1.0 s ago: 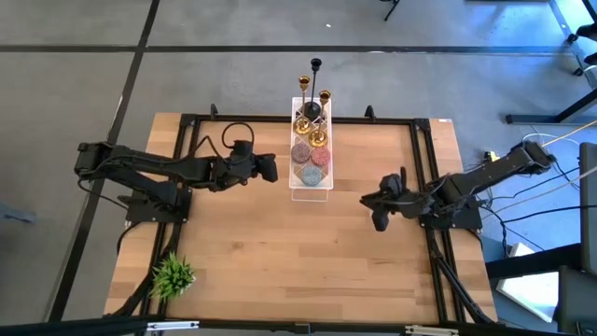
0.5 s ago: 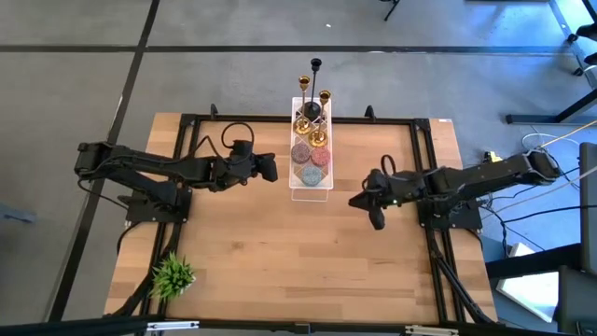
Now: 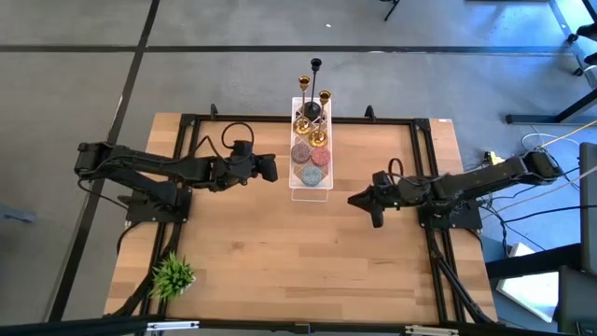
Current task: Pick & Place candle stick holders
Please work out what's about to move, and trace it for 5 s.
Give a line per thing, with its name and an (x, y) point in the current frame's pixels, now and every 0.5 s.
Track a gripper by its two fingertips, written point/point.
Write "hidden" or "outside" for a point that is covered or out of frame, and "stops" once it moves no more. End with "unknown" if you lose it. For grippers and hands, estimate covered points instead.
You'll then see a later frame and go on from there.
robot's left gripper: (274, 155)/(275, 155) (273, 151)/(274, 151) (273, 149)/(274, 149) (274, 151)/(275, 151) (273, 150)/(275, 150) (273, 150)/(275, 150) (275, 152)/(276, 153) (278, 155)/(279, 156) (289, 159)/(289, 159) (263, 173)/(263, 173) (238, 182)/(238, 182)
robot's right gripper: (347, 203)/(347, 201) (356, 197)/(356, 197) (358, 202)/(358, 202) (363, 196)/(363, 196) (373, 191)/(373, 191) (381, 185)/(381, 185) (376, 184)/(376, 184) stops

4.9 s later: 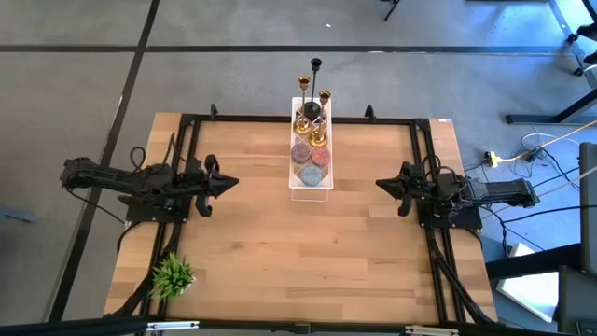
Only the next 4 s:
robot's left gripper: (240, 181)/(240, 181) (234, 190)/(234, 190) stops

